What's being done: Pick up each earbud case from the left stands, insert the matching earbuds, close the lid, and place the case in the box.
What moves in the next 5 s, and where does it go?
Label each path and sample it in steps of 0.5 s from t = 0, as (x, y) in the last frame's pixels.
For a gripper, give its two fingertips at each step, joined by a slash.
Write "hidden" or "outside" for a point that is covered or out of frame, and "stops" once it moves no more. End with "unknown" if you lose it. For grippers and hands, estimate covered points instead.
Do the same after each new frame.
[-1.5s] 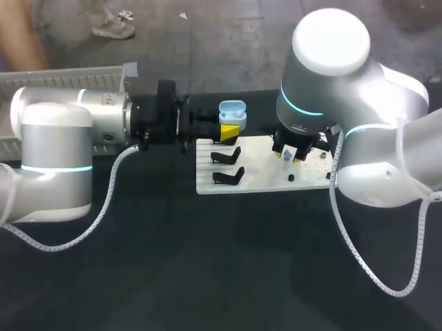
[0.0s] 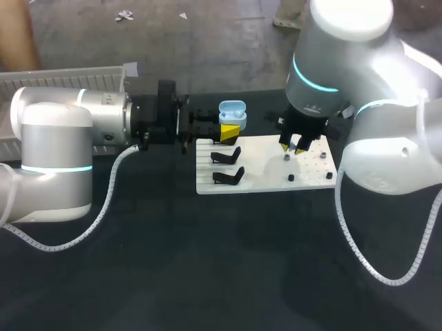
light blue earbud: (292, 147) (298, 145) (295, 143) (281, 132) (261, 117) (239, 107) (230, 111) (230, 113) stops
robot's right gripper: (289, 149)/(296, 151) (296, 147)/(304, 149) (292, 146)/(300, 147) (278, 136)/(286, 135) (258, 116)/(266, 115) (234, 105)/(242, 103) (224, 109)/(231, 106) (226, 111)/(234, 109) stops

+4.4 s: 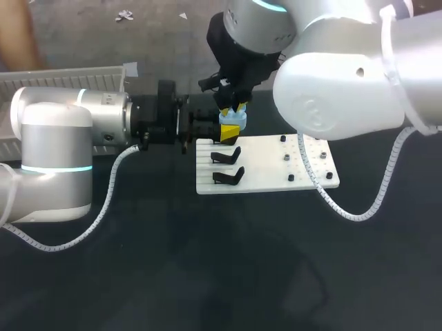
robot's right gripper: (226, 111)/(234, 109) (226, 112)/(234, 109) (226, 113)/(234, 111) (226, 115)/(234, 112) (226, 115)/(233, 112) (226, 115)/(233, 112) (224, 116)/(232, 112) (221, 114)/(234, 109) (230, 83)/(247, 80) (235, 97)/(251, 94) (234, 103)/(251, 100)

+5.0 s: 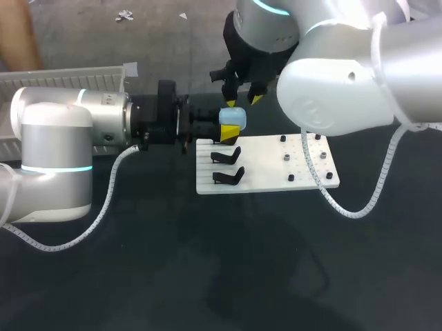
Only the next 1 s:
light blue earbud case: (233, 119) (200, 95) (123, 76)
robot's left gripper: (238, 119)/(239, 128) (205, 95)/(207, 103) (125, 70)/(129, 78)
robot's right gripper: (234, 103)/(251, 100) (255, 95)/(293, 101) (258, 121)/(300, 133)

